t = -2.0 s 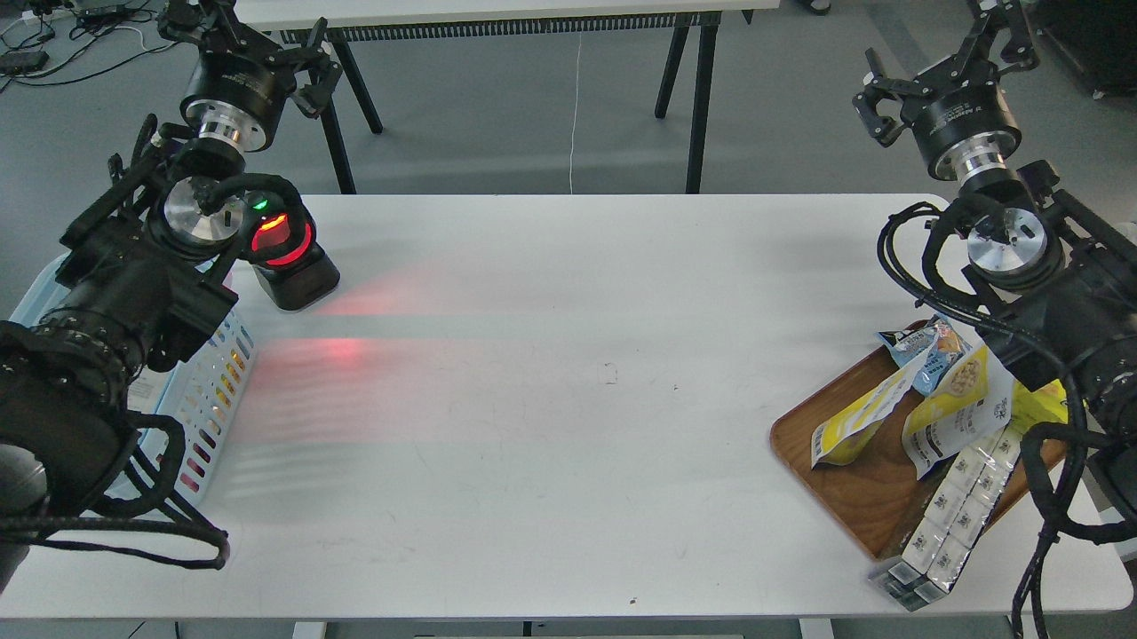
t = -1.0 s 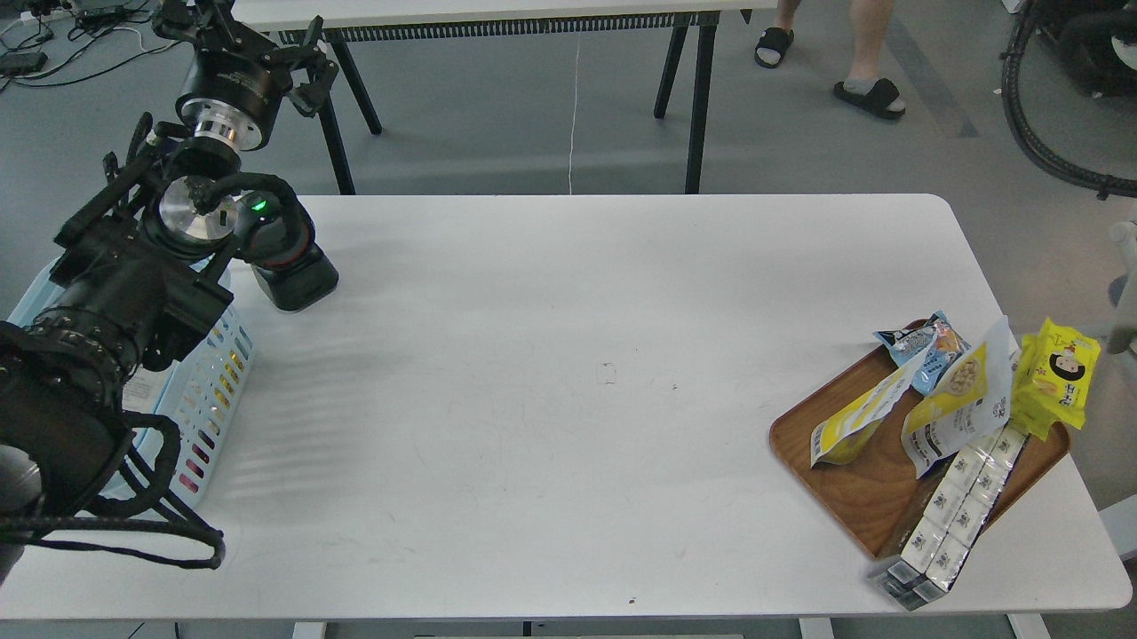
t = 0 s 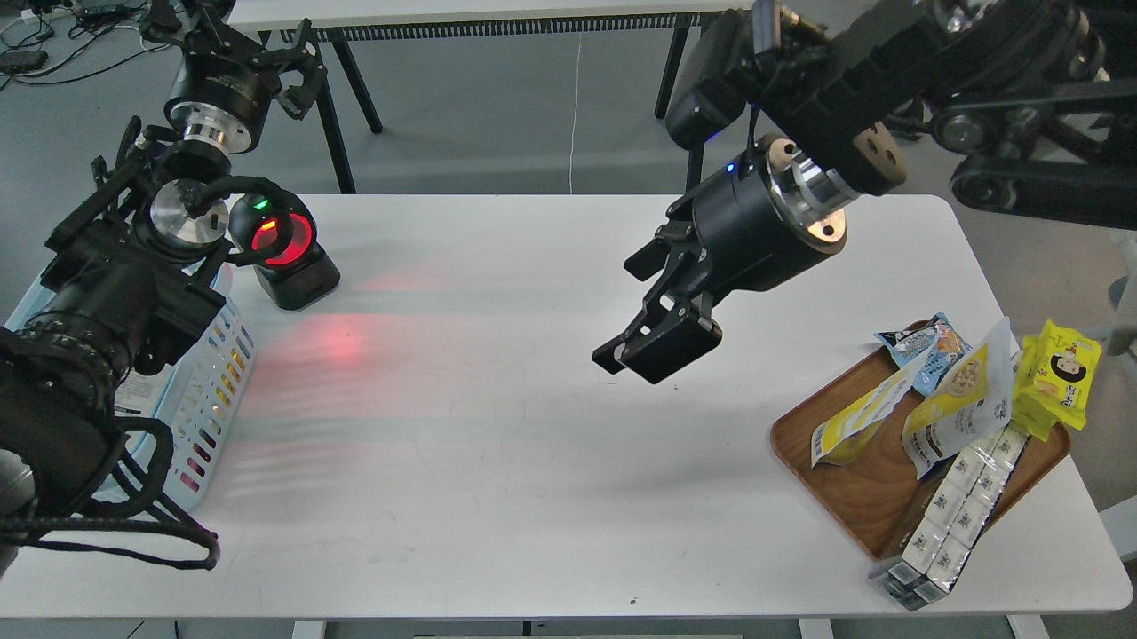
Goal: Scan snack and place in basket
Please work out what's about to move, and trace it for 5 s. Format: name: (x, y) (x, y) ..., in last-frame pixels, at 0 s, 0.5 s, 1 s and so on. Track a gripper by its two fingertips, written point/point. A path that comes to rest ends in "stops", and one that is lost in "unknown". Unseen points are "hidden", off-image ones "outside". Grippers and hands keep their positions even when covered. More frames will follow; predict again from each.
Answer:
yellow and white snack pouch: (865, 412) (865, 412) (865, 412) (865, 412) (865, 412) (861, 413) (849, 392) (728, 312) (639, 273) (561, 315) (533, 347)
robot's right gripper: (600, 340)/(631, 259) (766, 433)/(756, 342) (847, 451)/(822, 366) (877, 425)/(861, 361) (889, 406)/(880, 368) (889, 382)/(889, 380) (883, 360)/(883, 360) (765, 273)/(765, 273) (681, 243)/(681, 243) (591, 275)/(591, 275) (566, 314)/(566, 314)

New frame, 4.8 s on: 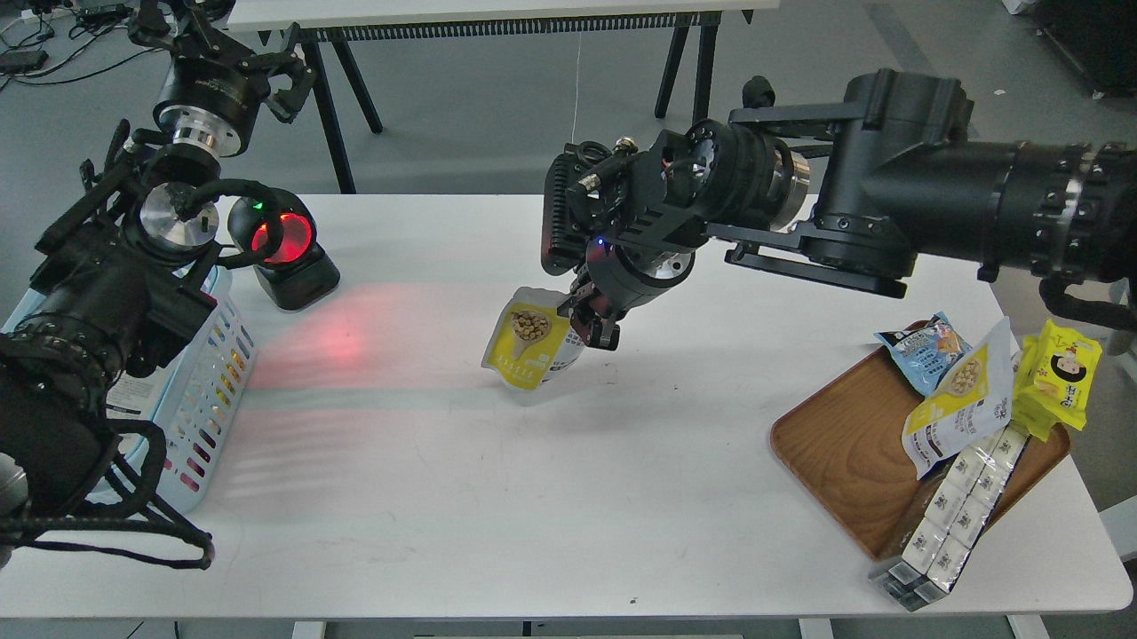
yellow and white snack pouch: (535, 339) (529, 362) (553, 357) (576, 351) stops
robot's left gripper: outside/(301, 34) outside/(298, 33) outside/(297, 37) outside/(299, 34) outside outside outside (614, 190)/(563, 138) (582, 309)/(554, 251) (559, 327)/(543, 291) (570, 324)/(568, 320)
robot's right gripper: (569, 307)/(569, 307) (562, 330)/(562, 329) (561, 336)/(561, 320) (560, 334)/(565, 255) (575, 157)/(623, 107) outside/(794, 35) outside outside/(976, 6) outside/(933, 36) (1030, 16)/(928, 64) (1031, 11)/(928, 59)

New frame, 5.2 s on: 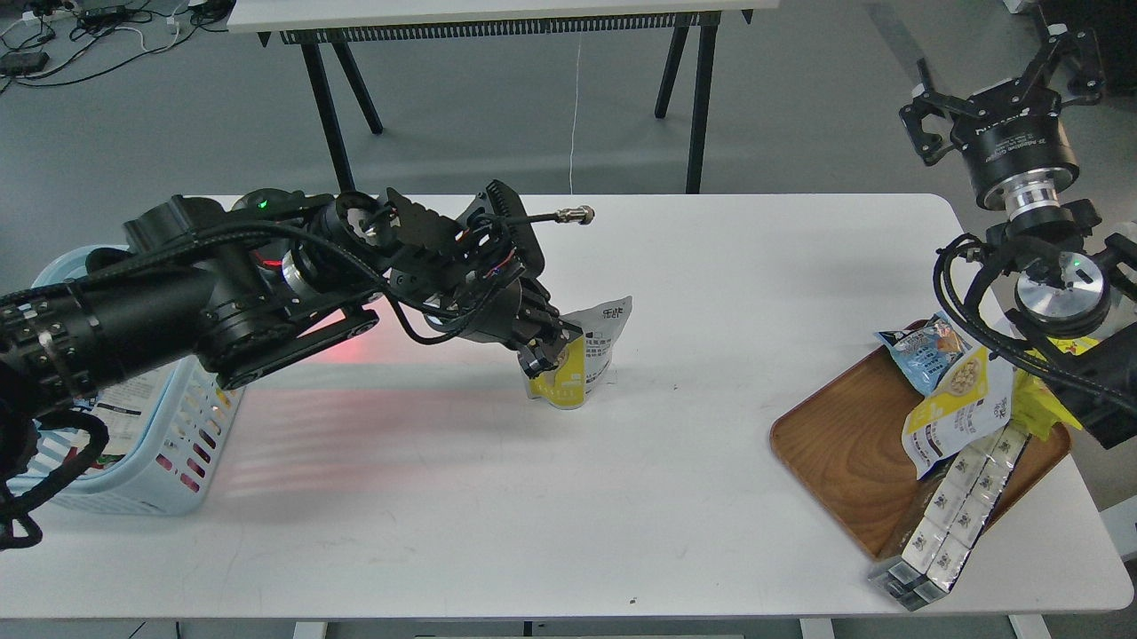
yellow and white snack pouch: (576, 353) (560, 320) (428, 284) (365, 254) (355, 249) (355, 249) (357, 243) (300, 197) (115, 165) (56, 230) (77, 257)
robot's left gripper: (570, 326)/(570, 326) (547, 292)/(547, 292) (411, 255)/(411, 255) (348, 222)/(348, 222) (338, 219)/(338, 219) (342, 221)/(342, 221) (344, 216)/(344, 216) (257, 158)/(257, 158) (44, 137)/(44, 137) outside (26, 224)/(1, 216)

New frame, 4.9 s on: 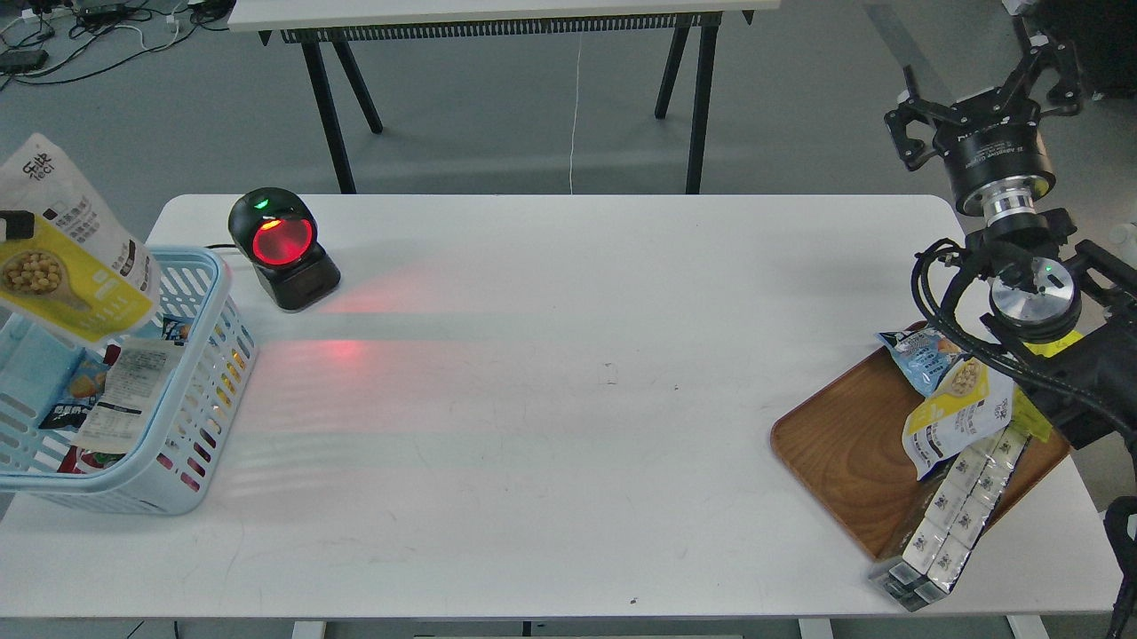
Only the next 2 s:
yellow and white snack pouch: (68, 247) (123, 310) (142, 332) stops
robot's left gripper: (22, 223)/(4, 217) (23, 114)/outside outside outside outside/(263, 3)
robot's right gripper: (1015, 22)/(914, 67) (1015, 22)/(914, 66) outside/(944, 25) outside/(933, 5) outside/(948, 6)

